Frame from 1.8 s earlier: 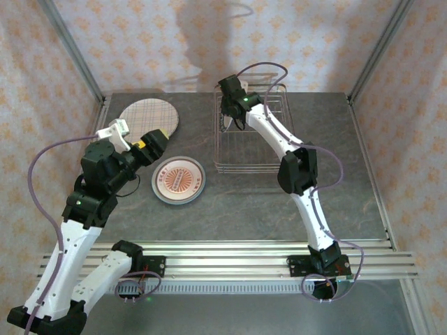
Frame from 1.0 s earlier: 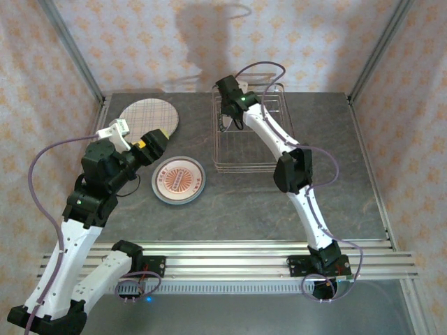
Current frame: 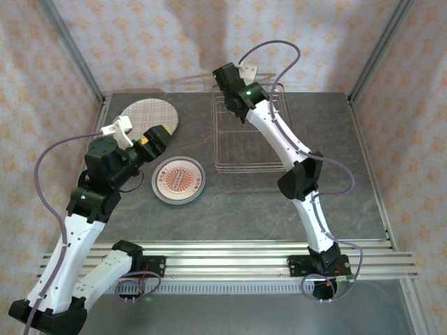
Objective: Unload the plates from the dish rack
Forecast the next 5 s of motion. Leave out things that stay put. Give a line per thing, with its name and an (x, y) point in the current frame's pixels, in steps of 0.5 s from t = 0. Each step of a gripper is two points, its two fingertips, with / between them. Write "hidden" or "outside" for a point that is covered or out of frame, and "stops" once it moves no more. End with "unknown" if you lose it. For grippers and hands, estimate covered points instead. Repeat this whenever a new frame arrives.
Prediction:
white plate with green lettered rim: (235, 93) (250, 85) (266, 88) (264, 108) (257, 115) (248, 117) (240, 120) (224, 123) (208, 126) (191, 146) (179, 166)
robot's left gripper: (152, 138)/(167, 128) (157, 134)/(170, 124) (178, 134)/(191, 124) (206, 144)/(217, 134) (221, 139)/(227, 129) (224, 136)/(228, 129) (226, 133)/(226, 132) (223, 138)/(224, 137) (200, 138)/(200, 137) (180, 159)/(180, 158) (169, 180)/(169, 179)
robot's right gripper: (244, 91)/(245, 91) (264, 82)/(265, 82) (280, 92)/(281, 93) (284, 113)/(285, 114) (271, 123)/(271, 123) (261, 126)/(261, 127) (259, 127)/(259, 128) (256, 125)/(264, 132) (260, 124)/(270, 130) (252, 138)/(267, 134) (242, 151)/(258, 137)

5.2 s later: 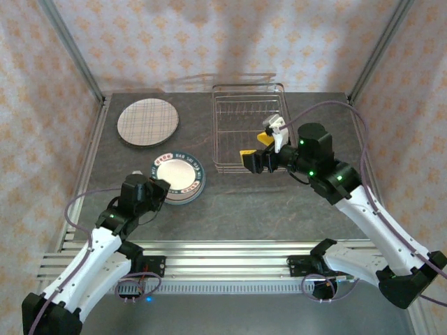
robot's left gripper: (168, 185)/(168, 184) (169, 187)/(170, 186) (170, 188)/(170, 187) (171, 189)/(171, 188) (171, 189)/(172, 188) (170, 194)/(172, 188) (168, 194)/(172, 186) (167, 199)/(171, 190) (167, 201)/(171, 192) (167, 199)/(173, 188) (158, 201)/(173, 180)
robot's right gripper: (242, 153)/(258, 138) (240, 155)/(255, 140) (238, 156)/(253, 142) (237, 155)/(252, 141) (237, 155)/(252, 141) (237, 156)/(253, 142) (237, 155)/(253, 142) (237, 155)/(253, 142) (237, 155)/(253, 142) (237, 154)/(253, 141) (249, 139)/(271, 131)

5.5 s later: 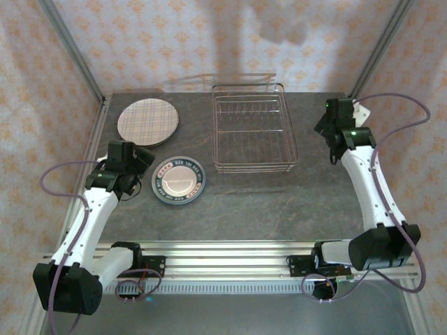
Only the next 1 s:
robot's left gripper: (133, 180)/(147, 159) (108, 178)/(130, 162) (111, 172)/(135, 163)
robot's right gripper: (329, 125)/(354, 141) (318, 158)/(341, 167) (305, 151)/(328, 158)

